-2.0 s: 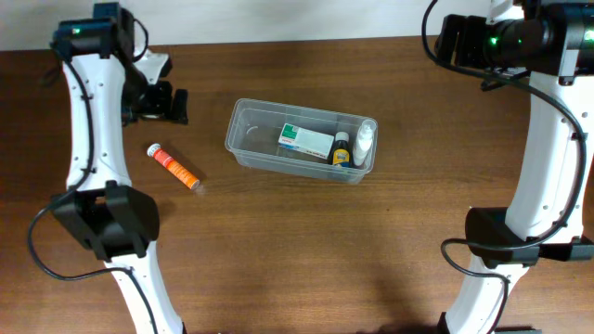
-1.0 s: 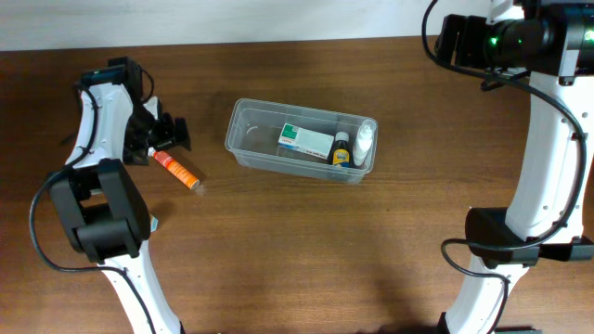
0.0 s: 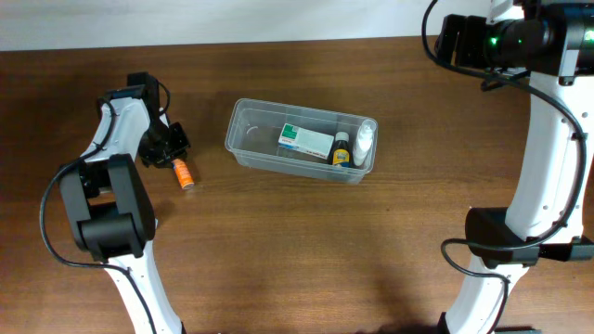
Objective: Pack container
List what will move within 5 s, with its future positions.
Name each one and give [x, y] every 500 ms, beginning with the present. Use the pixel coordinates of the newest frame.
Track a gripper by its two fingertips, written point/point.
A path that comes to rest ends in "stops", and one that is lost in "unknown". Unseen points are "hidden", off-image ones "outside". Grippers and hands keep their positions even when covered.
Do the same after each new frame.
orange tube with white cap: [178, 164] [167, 113] [241, 104] [278, 120] [289, 137] [297, 148] [293, 170] [291, 177] stops
robot's left gripper: [175, 164]/[183, 160] [166, 112]/[176, 110] [249, 102]/[256, 109] [284, 112]/[286, 122] [294, 132]/[294, 141] [305, 143]/[303, 152] [308, 146]/[302, 168] [306, 143]/[305, 170] [255, 74]/[290, 107] [149, 105]/[199, 108] [102, 183]/[151, 164]

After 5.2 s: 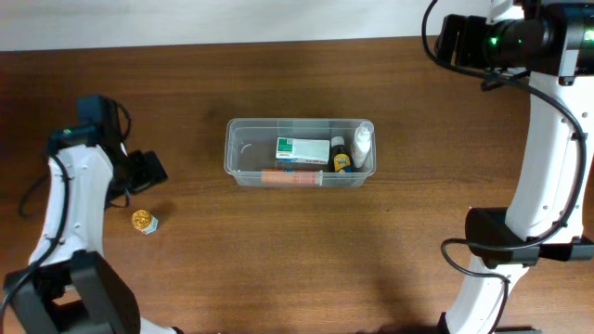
small jar with gold lid: [144, 222] [147, 221] [150, 221] [154, 217] [156, 210] [157, 203] [194, 173] [230, 143] [256, 142] hidden hidden
robot's left gripper: [113, 204]/[157, 183] [129, 223]/[169, 201] [135, 226]/[170, 208] [143, 222]/[163, 212] [146, 218]/[160, 210] [148, 205]/[163, 197] [168, 131]/[184, 128] [229, 113]/[245, 117] [253, 125]/[268, 131] [249, 141]/[263, 146] [251, 151]/[264, 157]

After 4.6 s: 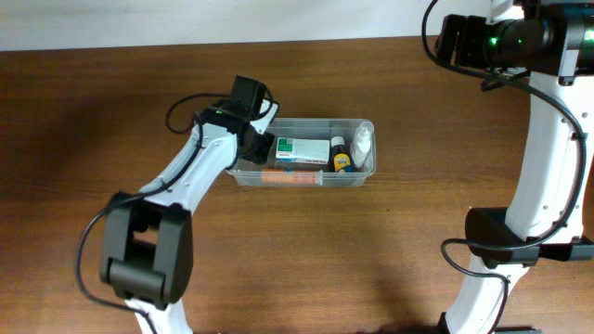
robot's left gripper: [249, 144]/[263, 150] [250, 151]/[264, 157] [248, 149]/[267, 156] [244, 123]/[274, 135] [204, 100]/[254, 115] [166, 129]/[225, 144] [185, 155]/[238, 170] [189, 159]/[239, 170] [170, 196]/[220, 200] [161, 206]/[211, 209] [152, 209]/[203, 211]

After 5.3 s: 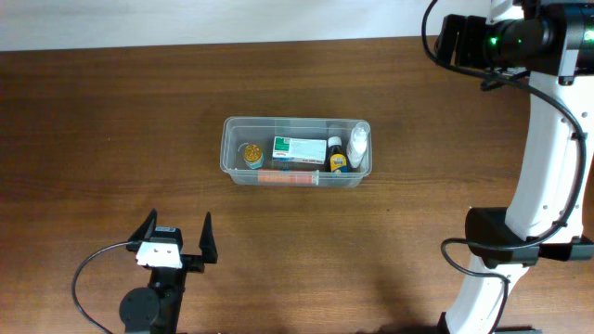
robot's right gripper: [436, 47]/[491, 54] [436, 47]/[491, 54] [436, 47]/[491, 54] [430, 47]/[488, 52] [451, 65]/[519, 67] [451, 140]/[511, 142] [443, 186]/[496, 186] [436, 189]/[488, 187] [425, 193]/[474, 190] [415, 202]/[461, 201] [415, 203]/[462, 200]

